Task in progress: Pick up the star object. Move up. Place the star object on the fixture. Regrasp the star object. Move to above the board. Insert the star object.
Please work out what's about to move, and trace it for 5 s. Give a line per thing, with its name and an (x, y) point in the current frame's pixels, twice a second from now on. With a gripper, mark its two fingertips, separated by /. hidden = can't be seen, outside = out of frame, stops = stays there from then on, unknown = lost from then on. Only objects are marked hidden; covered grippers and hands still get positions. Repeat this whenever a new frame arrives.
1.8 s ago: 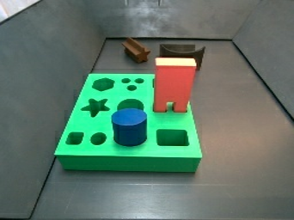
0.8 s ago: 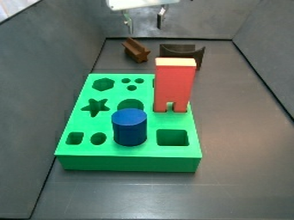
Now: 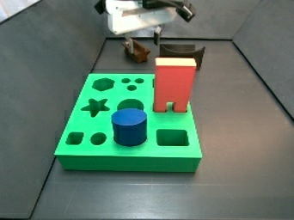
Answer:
brown star peg: (136, 50) (136, 50) (138, 50) (136, 49) (136, 42) (136, 29) (136, 12) (145, 6) (158, 9) (171, 11) (180, 8)
gripper: (156, 46)/(134, 53) (154, 51)/(133, 58) (149, 52)/(139, 55) (146, 51)/(137, 54) (148, 46)/(138, 49) (148, 31)/(138, 34) (148, 14)/(138, 17) (153, 4)/(140, 7) (169, 11)/(154, 12) (181, 13)/(167, 14) (191, 9)/(177, 11)

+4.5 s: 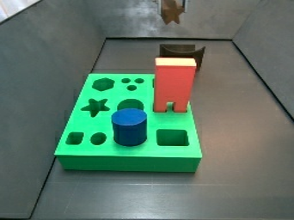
brown star peg: (171, 11) (180, 8) (183, 7) (183, 9) (182, 19) (181, 37) (181, 43) stops
gripper: (181, 13)/(167, 14) (191, 9)/(177, 11) (194, 6)/(180, 7) (195, 6)/(180, 6) (193, 13)/(179, 14) (190, 39)/(178, 38) (191, 45)/(178, 44) (199, 44)/(171, 44) (204, 25)/(174, 25) (209, 5)/(176, 4) (212, 2)/outside

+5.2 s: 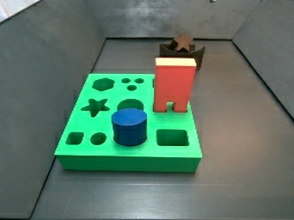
brown star peg: (181, 44) (181, 44) (181, 44) (181, 44) (181, 44) (181, 44) (181, 44) hidden hidden (183, 38) (187, 23)
gripper: (212, 2)/outside (210, 3)/outside (208, 1)/outside outside outside outside (196, 23)/(168, 22) (194, 41)/(167, 41) (194, 49)/(168, 49) (187, 48)/(175, 49) (194, 24)/(182, 26)

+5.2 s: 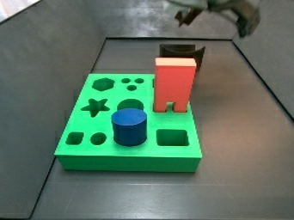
brown star peg: (189, 13) hidden hidden hidden hidden hidden hidden hidden (123, 0) (118, 1) (113, 2)
gripper: (197, 14)/(185, 16) outside outside outside outside outside outside outside outside outside outside

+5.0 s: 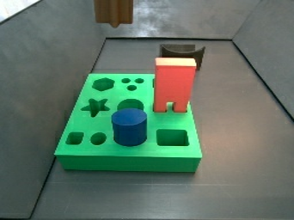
brown star peg: (113, 2) (110, 11) (103, 19) (92, 26) (90, 31) (90, 46) (89, 60) (89, 72) (88, 78) (87, 82) (87, 83)
gripper: outside outside (111, 3)/outside (98, 14)/(80, 9) (95, 28)/(79, 23) (94, 54)/(80, 49) (93, 64)/(80, 58) (93, 73)/(80, 67) (91, 80)/(79, 74) (93, 82)/(79, 76) (93, 83)/(79, 77)

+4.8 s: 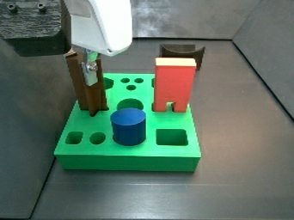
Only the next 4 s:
brown star peg: (87, 83) (87, 83) (89, 83) (88, 83) (87, 85) (86, 85) (86, 87) (85, 89) (83, 96)
green shape board: (129, 120) (129, 120) (129, 120) (129, 120) (129, 120) (128, 120) (126, 120) (124, 120) (122, 123)
red two-pronged block: (174, 85) (174, 85) (174, 85) (174, 85) (174, 85) (173, 84) (171, 84) (168, 84) (165, 85)
blue oval peg: (129, 127) (129, 127) (129, 127) (129, 127) (128, 127) (127, 127) (125, 127) (123, 127) (122, 130)
gripper: (93, 82)/(79, 77) (94, 83)/(78, 78) (97, 82)/(81, 78) (94, 85)/(79, 80) (92, 86)/(78, 80) (91, 87)/(78, 80) (91, 90)/(78, 84) (90, 96)/(76, 90) (89, 105)/(74, 99)

